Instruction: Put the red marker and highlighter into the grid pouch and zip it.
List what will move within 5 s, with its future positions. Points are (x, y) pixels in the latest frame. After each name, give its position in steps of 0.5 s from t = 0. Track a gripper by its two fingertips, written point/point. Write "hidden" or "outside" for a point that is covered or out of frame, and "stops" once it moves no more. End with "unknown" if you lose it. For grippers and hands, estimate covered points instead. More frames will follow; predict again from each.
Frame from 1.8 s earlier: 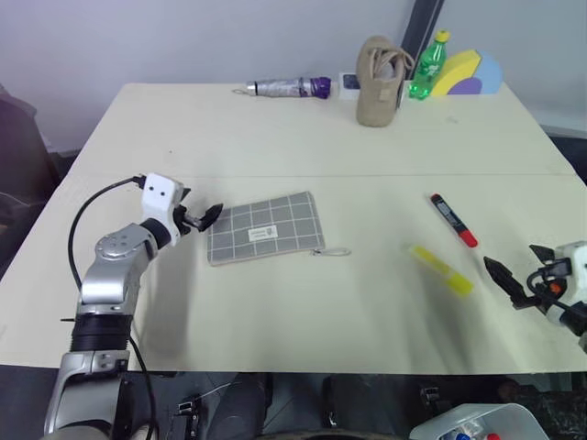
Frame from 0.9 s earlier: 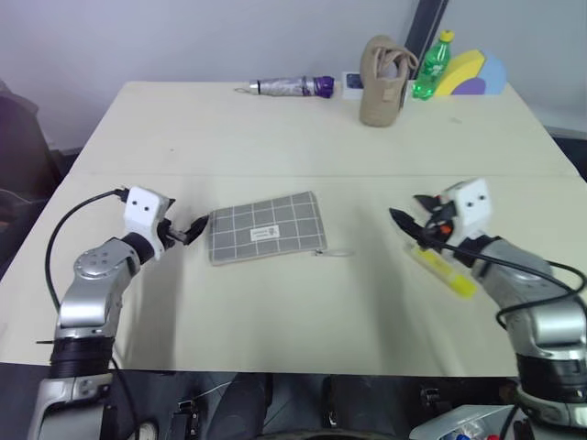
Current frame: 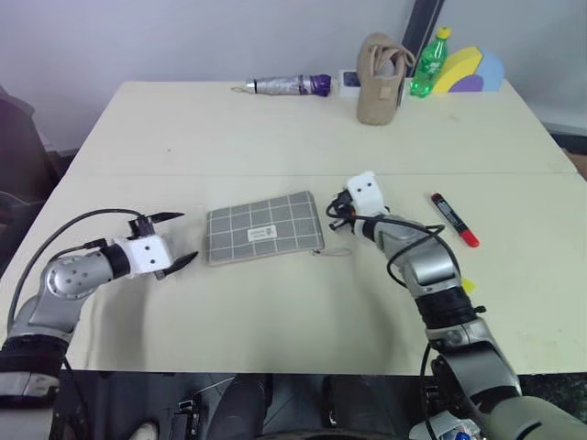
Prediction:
gray grid zipper pouch: (265, 228) (265, 227) (252, 234) (250, 236) (254, 219) (264, 197) (279, 198) (288, 199) (295, 196) (299, 187) (317, 198)
yellow highlighter: (441, 268) (441, 268) (435, 266) (434, 265) (432, 264) (430, 264) (433, 264) hidden hidden (441, 268) (441, 268)
left gripper: (199, 251)/(184, 214) (216, 253)/(210, 213) (220, 247)/(220, 217) (228, 257)/(231, 246) (239, 236)/(239, 233) (254, 209)/(249, 205) (269, 209)/(264, 205) (275, 208)/(271, 204) (283, 207)/(279, 202) (287, 199)/(282, 195) (302, 212)/(297, 208)
right gripper: (330, 203)/(338, 194) (314, 203)/(322, 194) (297, 209)/(305, 200) (294, 210)/(301, 201) (319, 188)/(338, 175) (341, 172)/(371, 151) (335, 176)/(350, 166) (320, 190)/(328, 185) (284, 215)/(289, 210) (291, 225)/(299, 209) (388, 263)/(410, 241)

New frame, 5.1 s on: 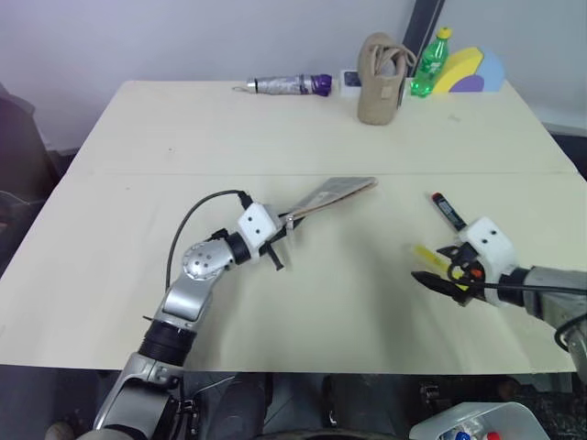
gray grid zipper pouch: (321, 201) (329, 201) (331, 199) (330, 201) (332, 203) (329, 211) (334, 232) (338, 231) (326, 203) (321, 193) (324, 194)
yellow highlighter: (441, 268) (431, 262) (411, 218) (401, 218) (396, 217) (391, 230) (371, 248) (352, 240) (336, 205) (330, 192) (334, 192)
black marker with red cap: (454, 219) (454, 219) (457, 220) (454, 219) (454, 219) (454, 219) (454, 219) (454, 219) (454, 219) (453, 213) (414, 202)
left gripper: (305, 216)/(301, 212) (311, 216)/(306, 211) (313, 214)/(308, 210) (311, 216)/(306, 212) (312, 220)/(307, 214) (311, 230)/(311, 225) (318, 249)/(321, 246) (320, 248)/(323, 244) (309, 222)/(306, 217) (305, 213)/(300, 208) (307, 213)/(302, 207)
right gripper: (410, 273)/(436, 250) (421, 274)/(438, 262) (409, 235)/(424, 221) (399, 235)/(413, 222) (395, 235)/(409, 222) (391, 245)/(404, 232) (375, 261)/(384, 245) (361, 264)/(376, 230) (420, 243)/(441, 220) (450, 228)/(465, 217) (419, 217)/(429, 208)

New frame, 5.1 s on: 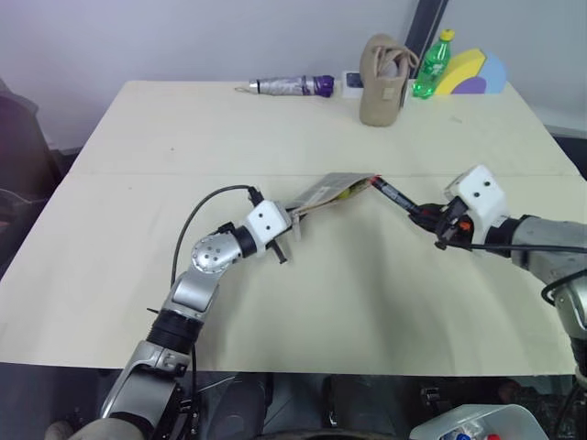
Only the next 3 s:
gray grid zipper pouch: (325, 194) (328, 198) (337, 222) (328, 192) (324, 159) (317, 165) (328, 182)
black marker with red cap: (401, 200) (386, 210) (365, 230) (348, 185) (341, 137) (333, 142) hidden
left gripper: (307, 213)/(303, 207) (310, 216)/(305, 211) (321, 242)/(324, 237) (315, 206)/(309, 202) (316, 170)/(310, 169) (307, 177)/(301, 174) (313, 189)/(307, 185)
right gripper: (408, 215)/(417, 205) (393, 225)/(403, 214) (365, 232)/(373, 224) (372, 214)/(394, 173) (303, 210)/(329, 181) (320, 187)/(326, 182) (410, 116)/(414, 112)

